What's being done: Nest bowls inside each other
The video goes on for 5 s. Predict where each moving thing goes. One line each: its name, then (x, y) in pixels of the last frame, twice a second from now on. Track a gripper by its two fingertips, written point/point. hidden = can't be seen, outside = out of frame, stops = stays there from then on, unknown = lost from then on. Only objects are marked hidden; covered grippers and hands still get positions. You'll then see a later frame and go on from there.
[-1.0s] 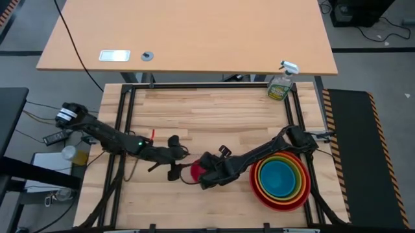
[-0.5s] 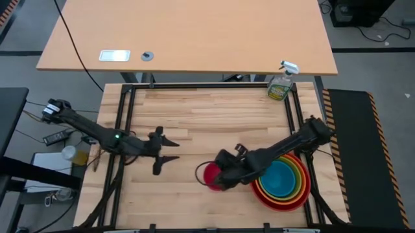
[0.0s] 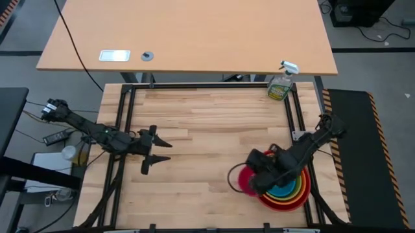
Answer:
small pink bowl: (252, 181) (264, 179) (274, 178) stops
robot's left gripper: (172, 146)/(170, 157) (173, 147)/(172, 158) (174, 148)/(173, 158) (174, 148)/(173, 159) (175, 148)/(173, 159) (168, 143)/(167, 154) (164, 139)/(163, 149) (158, 134)/(157, 145) stops
robot's right gripper: (256, 168)/(257, 167) (278, 162)/(279, 161) (278, 170)/(279, 169) (283, 171)/(288, 167) (256, 149)/(260, 145) (254, 137)/(255, 135) (254, 131)/(255, 130) (261, 127)/(261, 125) (264, 130)/(264, 129) (261, 130)/(261, 128) (269, 111)/(270, 110)

